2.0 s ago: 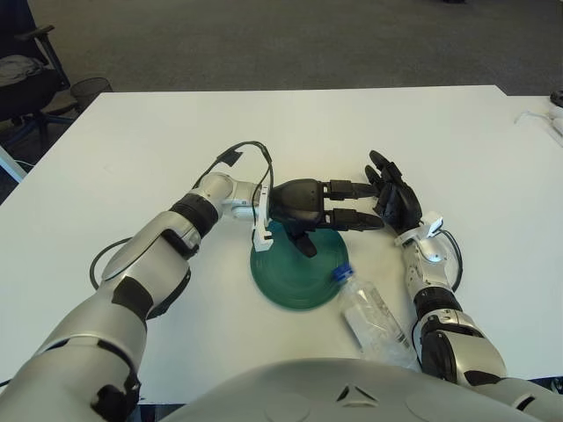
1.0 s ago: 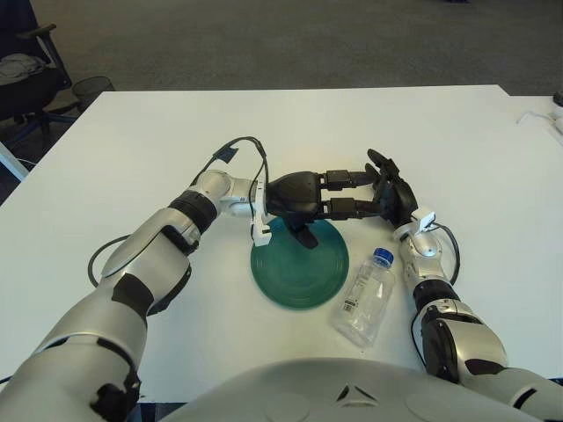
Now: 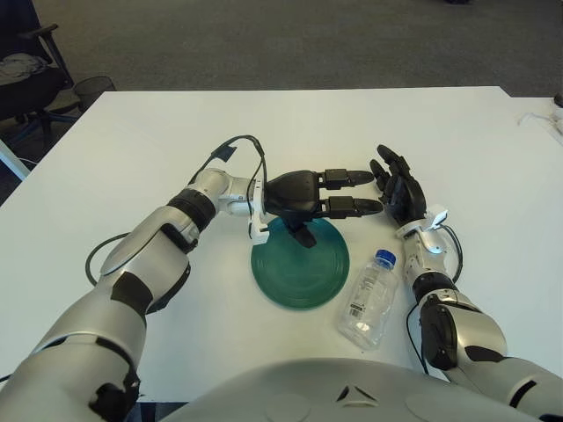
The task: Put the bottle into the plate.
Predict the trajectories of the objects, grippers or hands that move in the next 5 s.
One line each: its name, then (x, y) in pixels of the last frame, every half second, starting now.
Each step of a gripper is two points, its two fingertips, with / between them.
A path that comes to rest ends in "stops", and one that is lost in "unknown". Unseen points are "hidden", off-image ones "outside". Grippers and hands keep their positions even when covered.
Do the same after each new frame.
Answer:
clear plastic bottle with blue cap: (369, 301) (370, 301) (370, 302) (364, 300) (365, 300) (365, 302) (365, 303) (362, 308) (359, 312) (354, 314) (347, 313)
green plate: (300, 263) (300, 263) (301, 263) (302, 263) (303, 262) (302, 261) (302, 260) (301, 264) (301, 267) (289, 267) (288, 258)
left gripper: (311, 245)/(382, 207) (310, 269)/(388, 243) (304, 289)/(383, 292) (308, 290)/(383, 292) (312, 289)/(384, 290) (314, 292)/(385, 291) (317, 295)/(386, 293) (324, 296)/(385, 306) (331, 296)/(384, 319) (333, 302)/(376, 324) (327, 302)/(369, 326)
right gripper: (386, 182)/(379, 146) (418, 167)/(386, 140) (392, 167)/(375, 151) (387, 171)/(379, 155) (392, 169)/(388, 154) stops

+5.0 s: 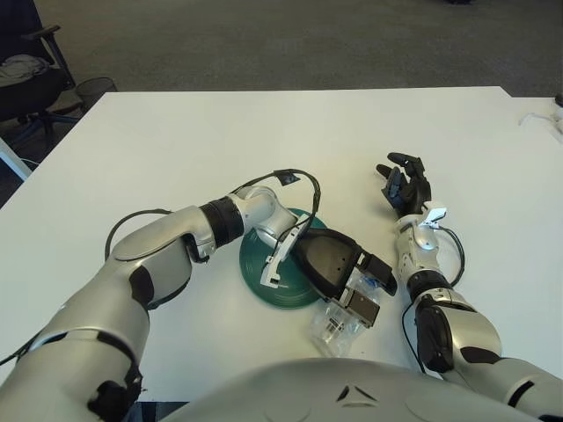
clear plastic bottle with blue cap: (347, 313) (346, 315) (345, 317) (341, 313) (333, 289) (325, 266) (317, 249) (310, 232) (307, 213) (306, 192) (306, 198)
green plate: (288, 258) (292, 255) (297, 251) stops
left gripper: (327, 302)/(369, 326) (325, 307)/(367, 330) (323, 312)/(366, 333) (321, 303)/(364, 325) (320, 277)/(359, 296) (316, 256)/(353, 270) (310, 240)/(345, 253) (303, 224)/(337, 236) (299, 205)/(332, 214) (295, 185)/(328, 189) (295, 191)/(328, 196)

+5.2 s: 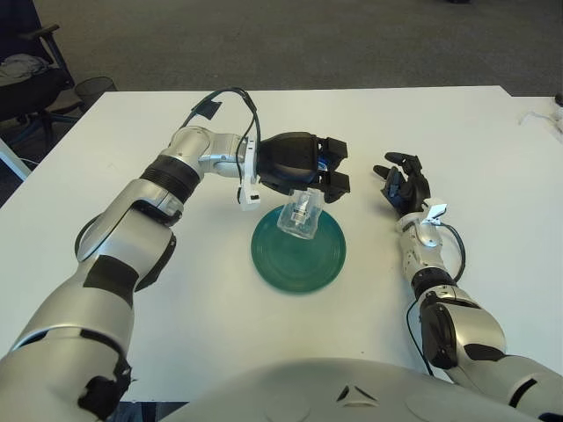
clear plastic bottle with blue cap: (306, 200) (303, 206) (299, 212) (293, 217) (286, 233) (284, 243) (286, 244) (296, 246) (317, 253) (328, 248) (333, 239)
left gripper: (296, 193)/(328, 200) (292, 199)/(324, 206) (288, 204)/(320, 211) (283, 208)/(314, 216) (276, 223)/(308, 231) (274, 233)/(307, 242) (276, 234)/(309, 244) (280, 236)/(318, 242) (286, 247)/(339, 237) (280, 252)/(348, 233) (277, 251)/(347, 230)

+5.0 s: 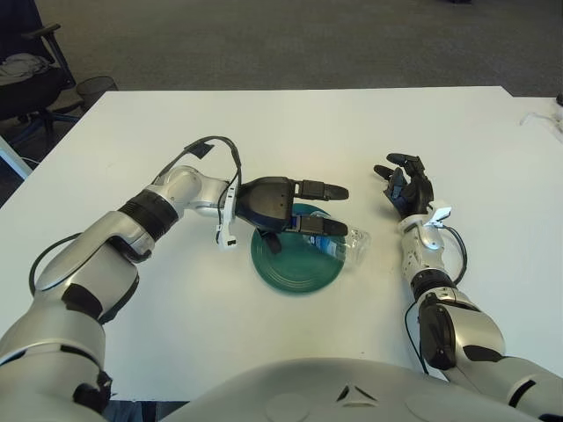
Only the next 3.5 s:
clear plastic bottle with blue cap: (333, 239) (330, 244) (324, 248) (323, 249) (326, 246) stops
left gripper: (277, 251)/(347, 230) (273, 212)/(335, 173) (255, 138)/(297, 68) (203, 98)/(214, 19) (182, 112)/(179, 57) (214, 165)/(216, 138) (230, 170)/(233, 155) (234, 168)/(237, 155)

